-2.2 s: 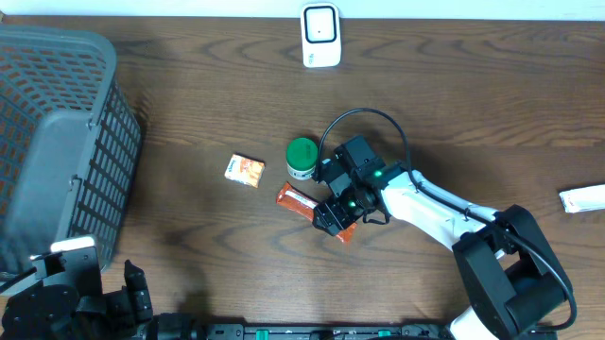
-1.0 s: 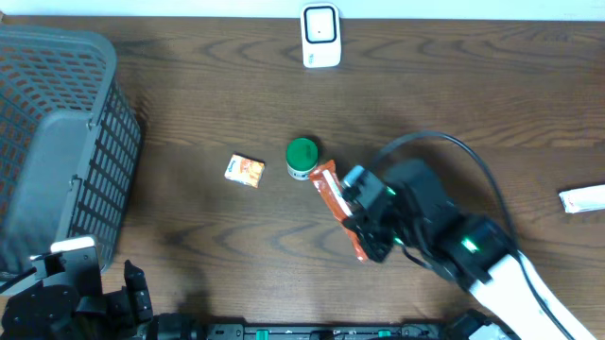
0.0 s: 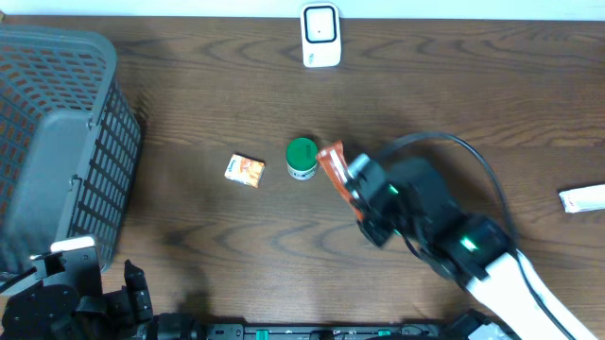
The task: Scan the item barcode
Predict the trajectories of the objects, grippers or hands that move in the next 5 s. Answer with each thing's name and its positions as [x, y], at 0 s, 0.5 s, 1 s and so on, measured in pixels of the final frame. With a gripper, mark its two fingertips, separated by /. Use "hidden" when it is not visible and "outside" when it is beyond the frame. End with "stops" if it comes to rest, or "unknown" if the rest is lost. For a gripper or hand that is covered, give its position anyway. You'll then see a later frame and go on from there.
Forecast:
red snack bar wrapper: [346, 184] [352, 82] [363, 23] [360, 24] [412, 51] [484, 87] hidden hidden [588, 213] stops
robot's right gripper: [351, 198]/[351, 198] [367, 68]/[367, 68] [370, 11]/[370, 11] [364, 32]/[364, 32] [391, 36]/[391, 36] [552, 133]/[552, 133] [567, 167]/outside [387, 71]/[429, 86] [286, 126]/[323, 158] [286, 155]/[321, 181] [291, 165]/[313, 180]

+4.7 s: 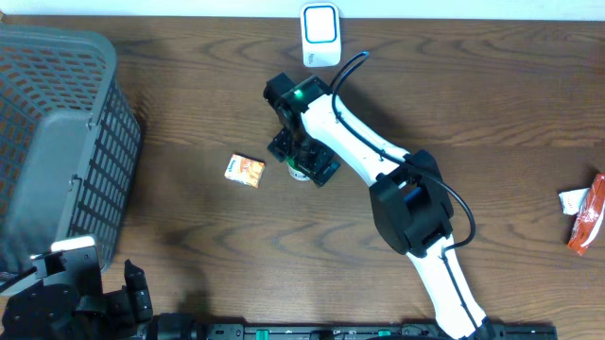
white jar with green lid: [302, 159] [303, 160] [304, 163] [304, 163] [313, 165] [323, 168] [332, 170] [324, 172] [317, 165] [345, 110] hidden
robot's right gripper: [285, 160]/[318, 184] [291, 166]/[314, 178] [284, 174]/[327, 176] [289, 168]/[324, 178] [292, 171]/[317, 178] [301, 179]/[327, 188] [314, 174]/[340, 185] [309, 176]/[336, 187] [293, 166]/[319, 179] [328, 127]/[357, 135] [323, 16]/[356, 14]

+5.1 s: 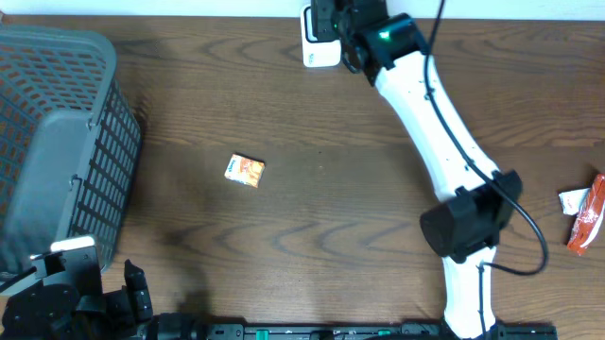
white jar with green lid: hidden hidden hidden hidden [545, 120] [574, 155] stops
robot's right gripper: [320, 5]/[352, 3] [306, 5]/[334, 1] [316, 36]/[342, 30] [434, 56]/[464, 58] [547, 117]/[573, 133] [545, 147]/[577, 179] [541, 60]/[573, 99] [270, 116]/[315, 126] [237, 132]/[278, 151] [231, 161]/[271, 175] [227, 156]/[265, 169]

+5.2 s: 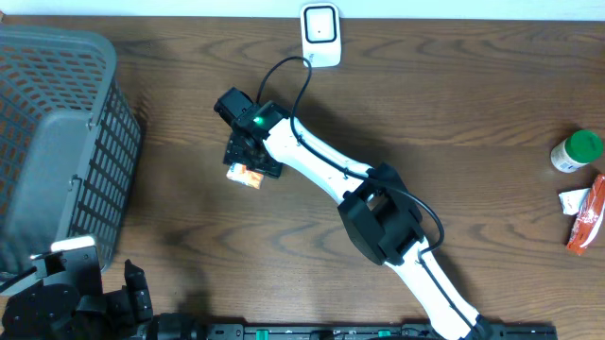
small orange and white packet: [246, 173] [285, 173] [317, 174] [316, 175] [315, 175] [322, 177] [333, 177] [338, 181] stops
robot's right gripper: [235, 162]/[265, 171] [293, 172]/[320, 171] [302, 168]/[342, 161] [295, 166]/[336, 160] [298, 176]/[334, 174] [302, 188]/[332, 186] [323, 173]/[351, 178] [315, 164]/[357, 163] [311, 172]/[363, 157] [350, 166]/[407, 164] [344, 176]/[388, 173]

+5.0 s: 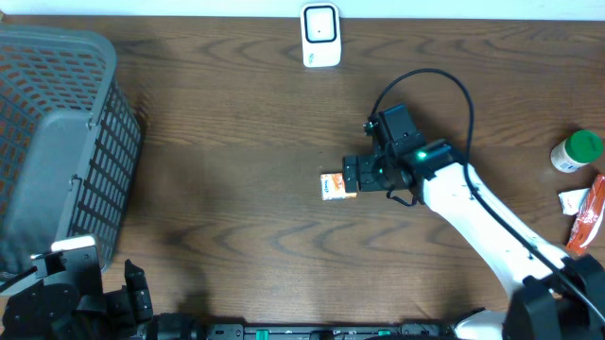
small orange and white packet: [338, 185] [338, 185] [338, 185] [339, 185] [339, 187] [336, 186] [331, 171] [326, 156] [324, 119] [326, 49] hidden
robot's right gripper: [344, 176]/[388, 173] [320, 166]/[365, 161] [320, 180]/[362, 179] [313, 190]/[355, 187] [322, 189]/[351, 187] [317, 190]/[344, 188] [331, 204]/[359, 207] [327, 205]/[353, 209] [301, 105]/[321, 106] [311, 21]/[333, 19] [309, 16]/[330, 15]

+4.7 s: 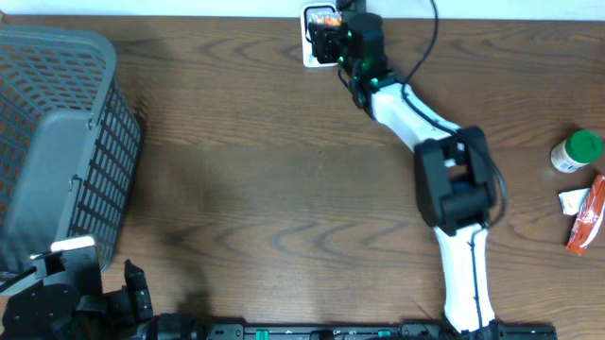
white jar with green lid: [576, 151] [576, 151] [576, 151] [581, 155] [587, 160] stops
small orange and white packet: [327, 21] hidden hidden hidden [544, 148] stops
robot's right gripper: [311, 23]/[332, 22] [311, 23]/[332, 22] [418, 54]/[441, 55] [531, 139]/[558, 151] [566, 35]/outside [486, 77]/[564, 79] outside outside [541, 130]/outside [489, 166]/[541, 174] [463, 180]/[515, 190]

